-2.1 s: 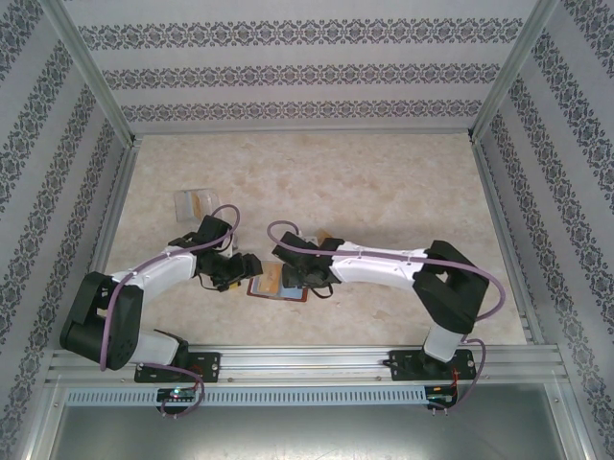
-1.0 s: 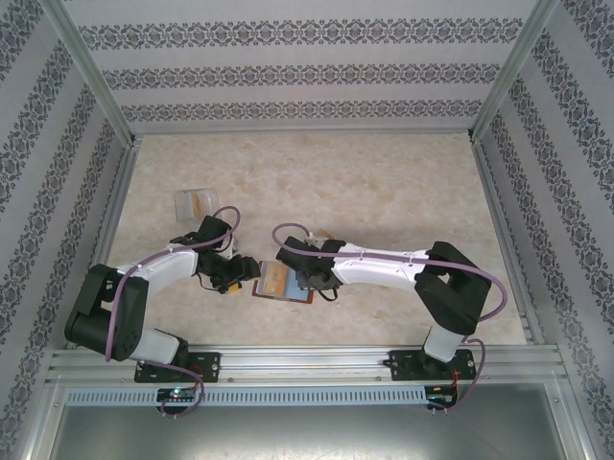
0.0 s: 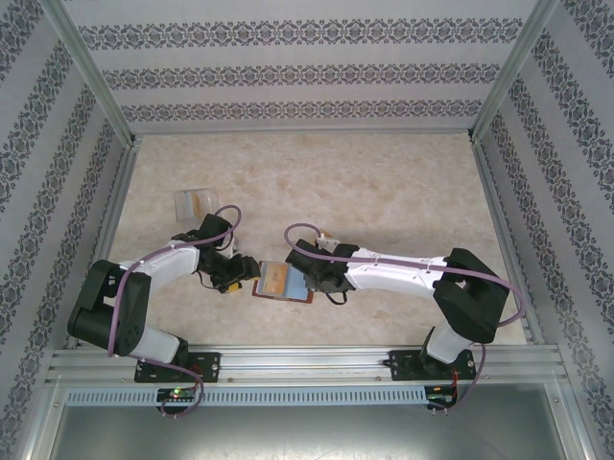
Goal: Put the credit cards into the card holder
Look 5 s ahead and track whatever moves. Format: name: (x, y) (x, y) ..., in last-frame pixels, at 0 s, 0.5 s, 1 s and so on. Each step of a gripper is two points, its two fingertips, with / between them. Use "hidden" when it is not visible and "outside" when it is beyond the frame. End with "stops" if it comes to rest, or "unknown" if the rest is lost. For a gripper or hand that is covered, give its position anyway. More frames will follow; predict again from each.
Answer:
robot's left gripper: (243, 286)/(259, 279) (243, 287)/(259, 279) (255, 284)/(267, 278) (281, 262)/(289, 257) (289, 270)/(297, 265) (292, 268)/(302, 263) (286, 266)/(298, 261) (293, 272)/(302, 270) (298, 270)/(301, 269) (301, 270)/(301, 270) (306, 269)/(307, 269)
robot's right gripper: (318, 279)/(325, 279) (320, 278)/(320, 278) (320, 279)/(320, 279) (316, 278)/(316, 278) (313, 277)/(313, 277) (306, 271)/(312, 272) (308, 262)/(320, 264) (324, 254)/(336, 256) (325, 255)/(337, 258) (313, 275)/(321, 276) (296, 286)/(301, 288)

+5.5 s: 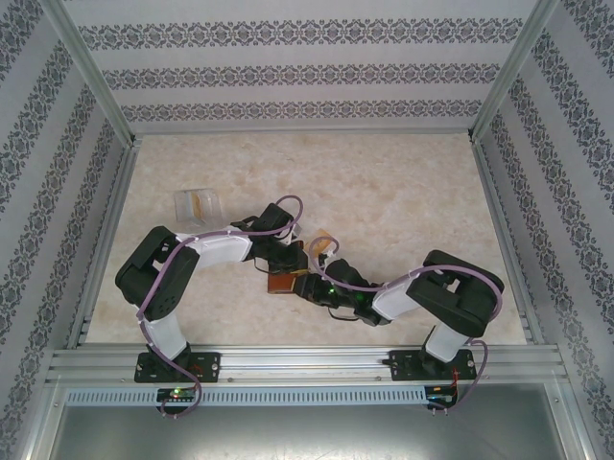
robot's left gripper: (307, 269)/(307, 269) (307, 268)/(307, 268) (297, 267)/(297, 267) (285, 271)/(285, 271) stops

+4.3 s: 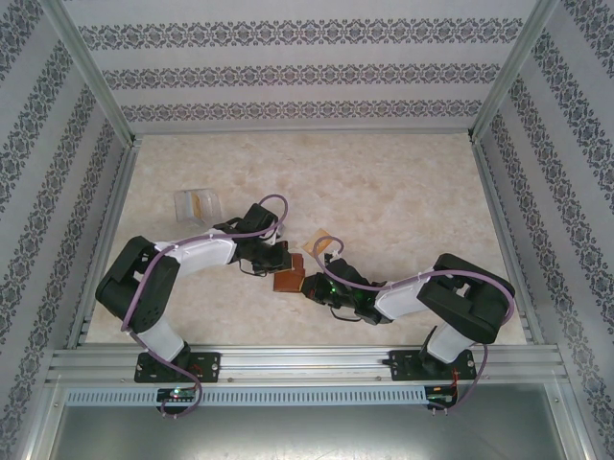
robot's left gripper: (289, 267)/(290, 267) (288, 270)/(289, 270) (289, 271)/(290, 271) (290, 271)/(290, 271) (290, 271)/(290, 271) (289, 271)/(290, 271) (290, 270)/(291, 270) (281, 265)/(291, 263) (210, 224)/(242, 215) (169, 244)/(206, 242) (159, 247)/(195, 245)
robot's right gripper: (302, 286)/(302, 286) (302, 286)/(302, 286) (303, 285)/(305, 286) (303, 261)/(305, 262) (296, 267)/(296, 267) (294, 267)/(294, 267) (298, 269)/(298, 269) (306, 265)/(307, 265) (347, 217)/(380, 216) (409, 231)/(447, 237) (420, 234)/(455, 242)

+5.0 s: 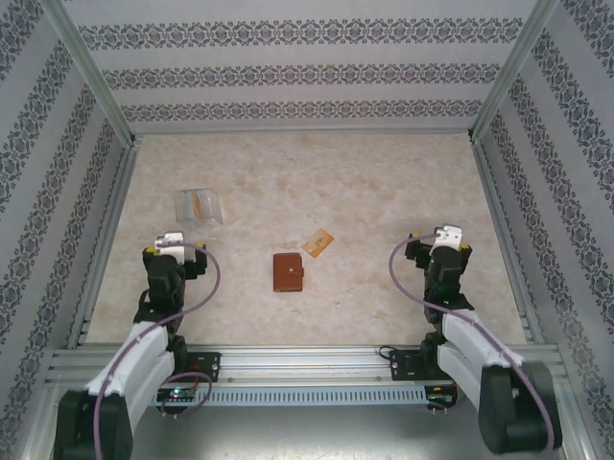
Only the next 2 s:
robot's left gripper: (159, 247)/(195, 245) (179, 218)/(212, 221) (183, 213)/(215, 214) stops
robot's right gripper: (420, 234)/(455, 242) (403, 217)/(436, 220) (404, 205)/(437, 209) stops

